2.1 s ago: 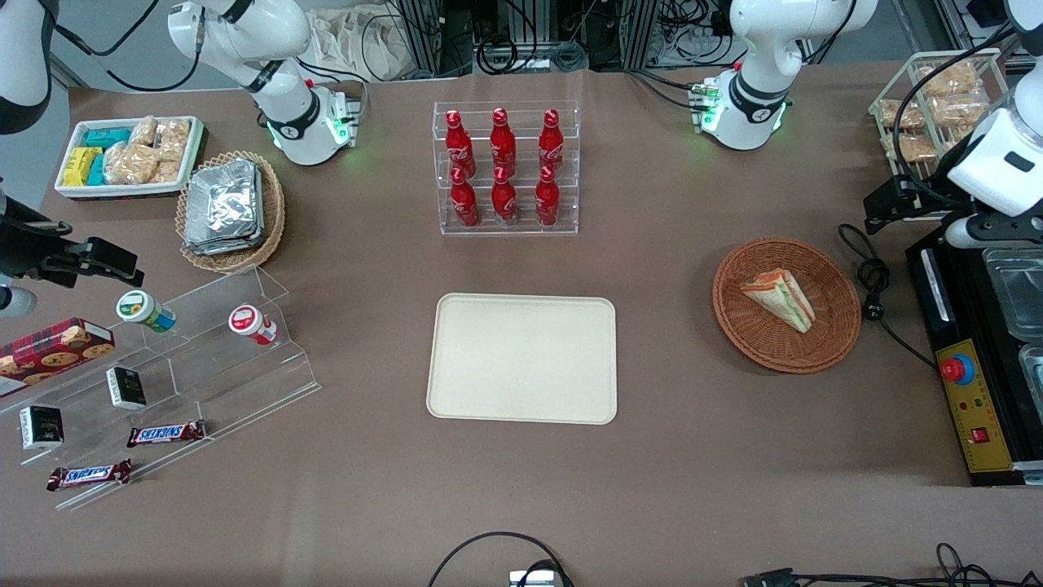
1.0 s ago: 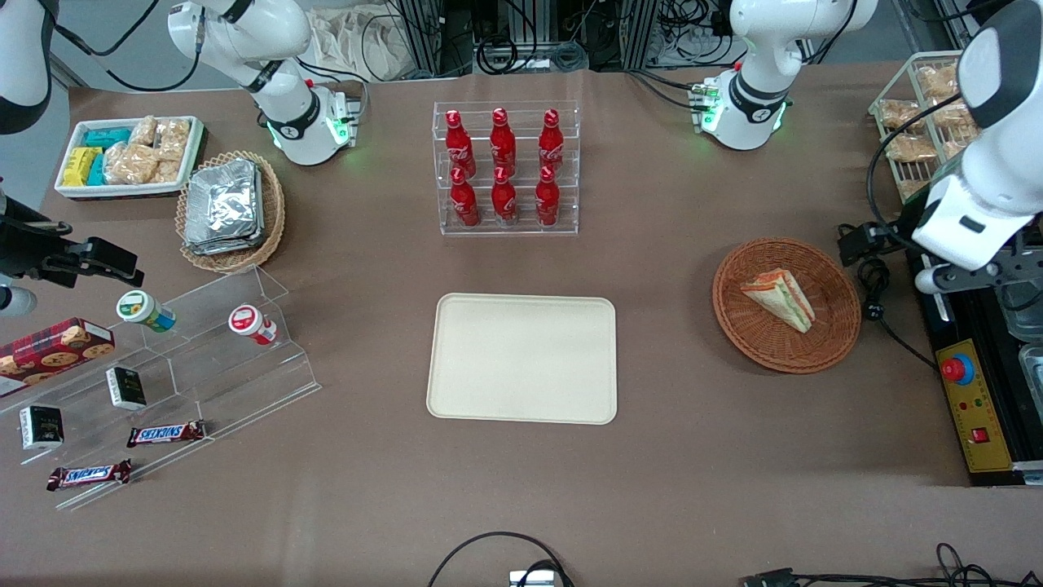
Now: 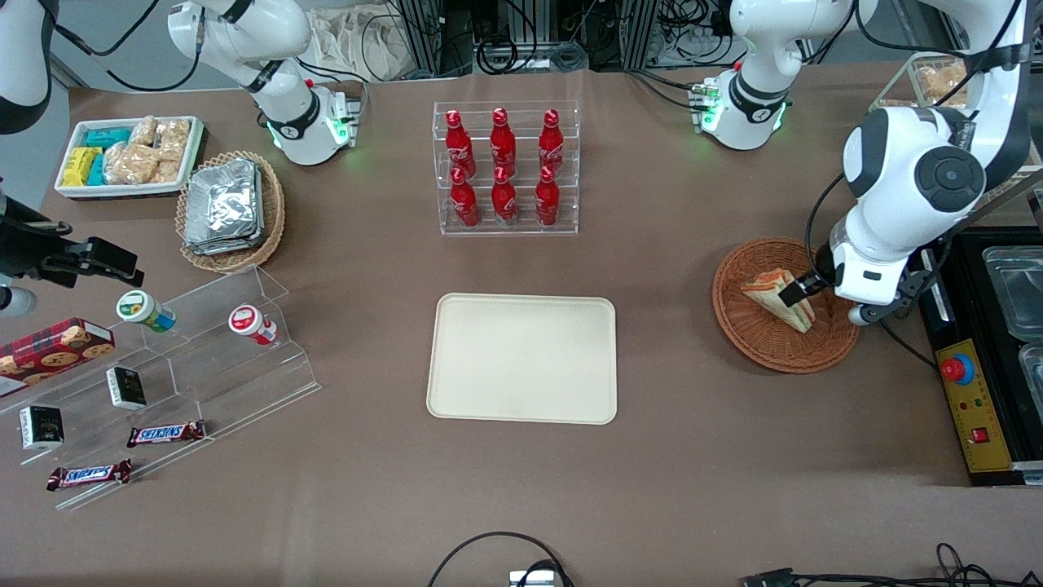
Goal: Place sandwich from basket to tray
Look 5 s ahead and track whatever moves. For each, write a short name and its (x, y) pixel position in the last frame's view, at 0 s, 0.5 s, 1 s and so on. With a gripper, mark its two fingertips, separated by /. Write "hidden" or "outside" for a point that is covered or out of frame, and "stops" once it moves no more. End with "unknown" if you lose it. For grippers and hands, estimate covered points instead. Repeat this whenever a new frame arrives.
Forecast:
triangular sandwich: (781, 298) (781, 298) (781, 298) (781, 299) (781, 301) (781, 302) (781, 303) (792, 299) (776, 298) (717, 302) (649, 302)
gripper: (788, 301)/(828, 276) (779, 302)/(816, 276) (771, 304)/(803, 277) (760, 305)/(790, 278) (756, 306)/(781, 282) (762, 301)/(778, 289) (766, 299)/(776, 292) (780, 288)/(789, 283) (772, 281)/(784, 279) (704, 279)/(717, 279) (644, 276)/(656, 278)

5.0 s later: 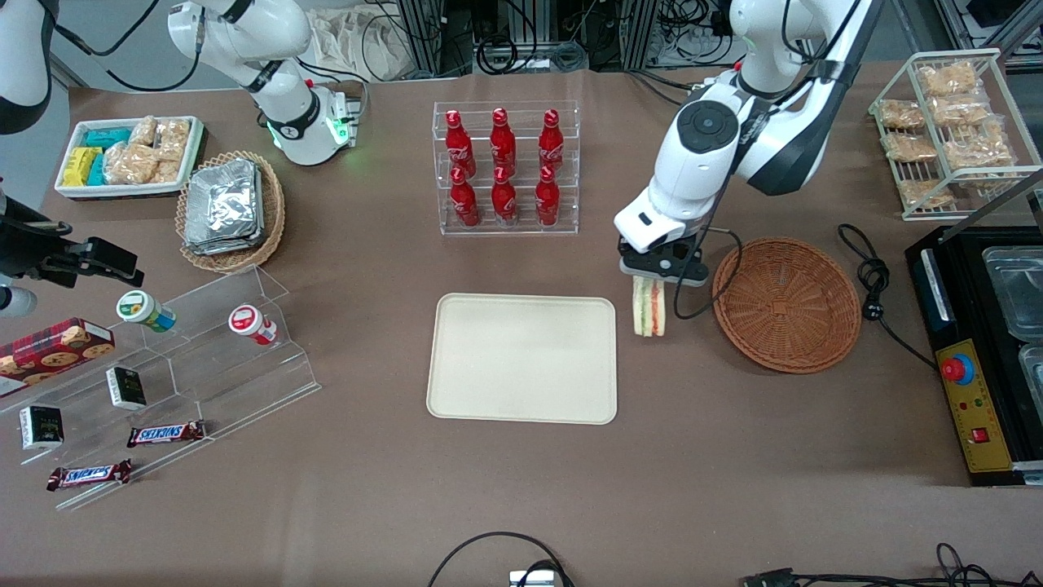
triangular sandwich: (649, 302) (619, 323) (601, 341) (592, 347) (585, 346) stops
gripper: (643, 276)/(655, 279) (617, 294)/(628, 297) (601, 309)/(612, 313) (584, 327)/(595, 330) (578, 327)/(588, 330) (572, 328)/(586, 331) (564, 326)/(598, 334) (571, 344)/(616, 350) (645, 354)/(696, 347) (722, 341)/(778, 328) (757, 331)/(817, 322)

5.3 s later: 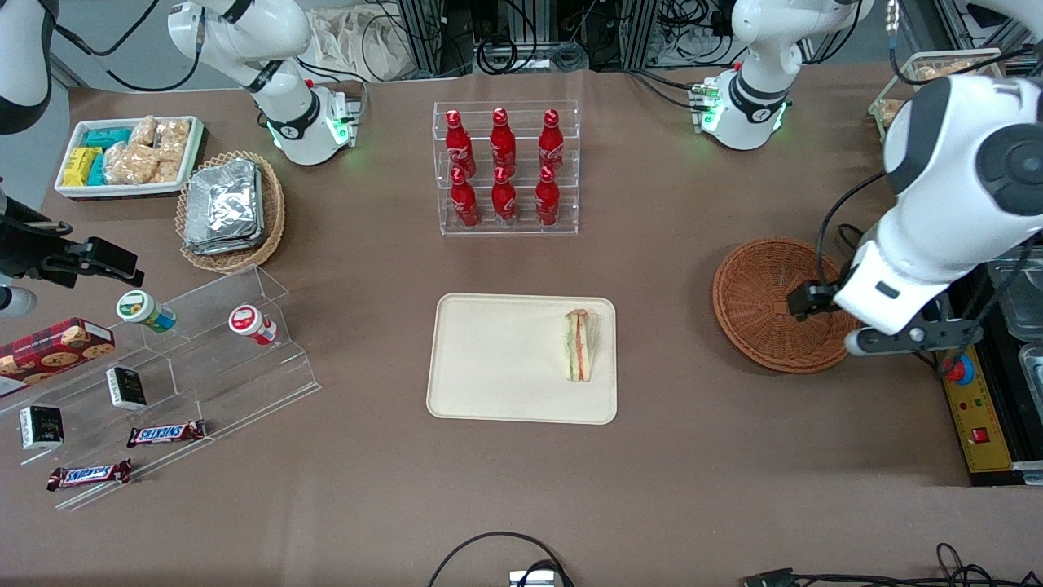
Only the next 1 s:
gripper: (801, 315)/(865, 309) (852, 278)/(920, 281) (888, 225)/(963, 231)

